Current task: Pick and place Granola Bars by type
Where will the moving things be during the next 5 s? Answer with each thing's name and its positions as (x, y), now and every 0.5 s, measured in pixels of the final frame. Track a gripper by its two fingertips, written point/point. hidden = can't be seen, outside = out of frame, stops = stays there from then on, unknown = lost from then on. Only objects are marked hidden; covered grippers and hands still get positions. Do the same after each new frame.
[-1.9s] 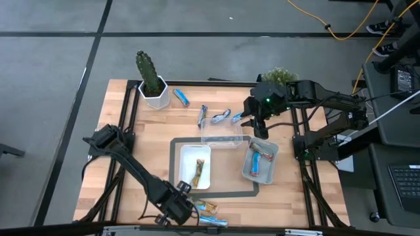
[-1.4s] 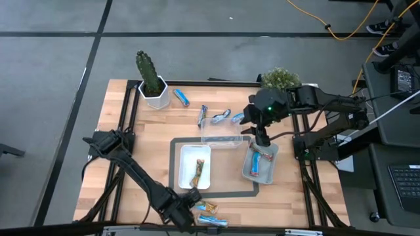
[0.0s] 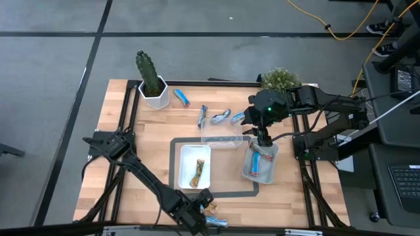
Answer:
green and gold granola bar: (204, 206) (204, 206) (204, 206) (202, 205) (204, 201) (218, 189) (198, 154) (192, 138) (200, 140) (198, 152) (197, 157)
robot's left gripper: (208, 204)/(200, 211) (206, 204)/(198, 210) (207, 202)/(200, 209) (204, 205)/(203, 206) (202, 198)/(202, 198) (219, 194)/(219, 194) (193, 152)/(193, 153) (185, 125)/(185, 125) (202, 144)/(202, 145) (200, 155)/(201, 156) (202, 154)/(205, 162)

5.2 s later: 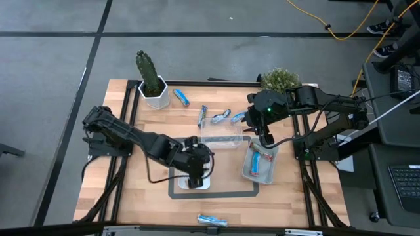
blue granola bar: (213, 221) (213, 221) (213, 221) (213, 221) (213, 221) (213, 221) (211, 217) (213, 210) (212, 173) (184, 130) (191, 125)
robot's left gripper: (208, 160)/(209, 169) (206, 185)/(203, 196) (200, 204)/(196, 213) (199, 207)/(192, 218) (205, 213)/(197, 224) (204, 214)/(198, 225) (200, 218)/(200, 219) (202, 209)/(201, 210) (202, 174)/(202, 175) (174, 134)/(174, 135) (185, 135)/(185, 136)

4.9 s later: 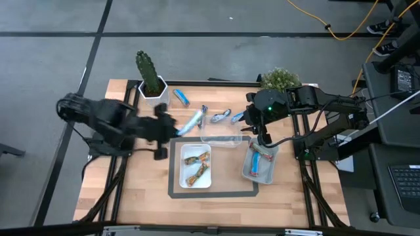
blue granola bar: (190, 123) (202, 138) (204, 155) (200, 162) stops
blue granola bar: (241, 116) (241, 116) (241, 116) (241, 116) (241, 116) (241, 116) (241, 116) (241, 116) (241, 115) (241, 108) (241, 83)
robot's left gripper: (181, 134)/(182, 135) (200, 137)/(200, 138) (199, 167)/(199, 167) (194, 170)/(195, 171) (183, 162)/(190, 169) (171, 125)/(179, 134) (167, 105)/(175, 113) (168, 100)/(178, 106) stops
robot's right gripper: (242, 130)/(240, 122) (242, 130)/(240, 122) (242, 129)/(240, 121) (242, 124)/(240, 116) (245, 115)/(244, 107) (250, 111)/(250, 101) (251, 112)/(250, 100) (249, 117)/(247, 106) (247, 117)/(247, 108) (250, 115)/(250, 113) (248, 86)/(248, 84)

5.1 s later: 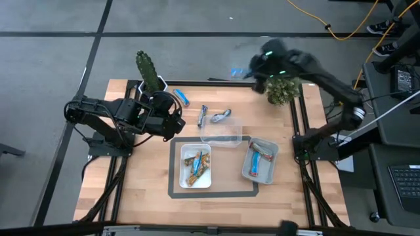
blue granola bar: (241, 73) (266, 86) (270, 109) (262, 138) (261, 153) (263, 156) (265, 158) stops
robot's left gripper: (171, 100)/(180, 108) (172, 101)/(180, 109) (172, 102)/(180, 112) (173, 107)/(180, 117) (172, 109)/(179, 119) (173, 109)/(179, 119) (172, 106)/(179, 116) (176, 93)/(183, 102) (203, 90)/(208, 98) (202, 97)/(207, 104) (203, 103)/(207, 109)
robot's right gripper: (249, 75)/(250, 73) (271, 80)/(271, 78) (277, 115)/(278, 113) (269, 145)/(270, 144) (276, 164)/(277, 162) (273, 163)/(277, 161) (264, 152)/(273, 147) (259, 130)/(265, 122) (257, 103)/(264, 95) (254, 90)/(260, 82) (255, 87)/(260, 79)

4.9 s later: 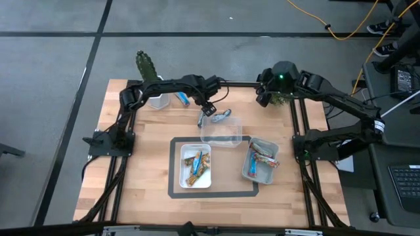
blue granola bar: (202, 116) (201, 117) (197, 120) (196, 118) (195, 104) (200, 96) (227, 97) (224, 119) (225, 127) stops
robot's left gripper: (203, 102)/(207, 108) (202, 107)/(207, 113) (200, 112)/(204, 117) (204, 115)/(205, 116) (205, 90)/(205, 91) (209, 87)/(210, 88) (236, 87)/(236, 88) (234, 114)/(234, 115) (233, 118)/(235, 122) (223, 96)/(226, 103) (208, 87)/(212, 94)
robot's right gripper: (255, 87)/(260, 79) (255, 87)/(260, 79) (255, 87)/(260, 79) (254, 88)/(259, 80) (254, 88)/(259, 80) (256, 90)/(261, 81) (262, 89)/(268, 80) (265, 91)/(270, 82) (265, 91)/(270, 83) (264, 89)/(269, 81) (258, 85)/(262, 76)

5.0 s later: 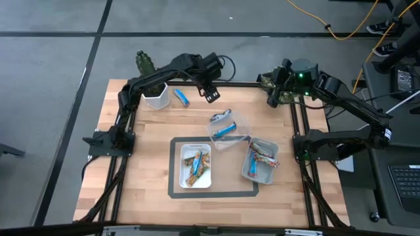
blue granola bar: (221, 116) (221, 116) (221, 116) (221, 116) (221, 116) (221, 116) (221, 113) (218, 101) (215, 90) (186, 94) (222, 108)
robot's left gripper: (209, 86)/(213, 93) (210, 104)/(213, 110) (212, 108)/(215, 114) (214, 112)/(217, 118) (214, 114)/(217, 119) (212, 112)/(214, 116) (215, 115)/(216, 115) (225, 97)/(225, 97) (207, 94)/(207, 94) (188, 99)/(187, 99) (220, 115)/(219, 115)

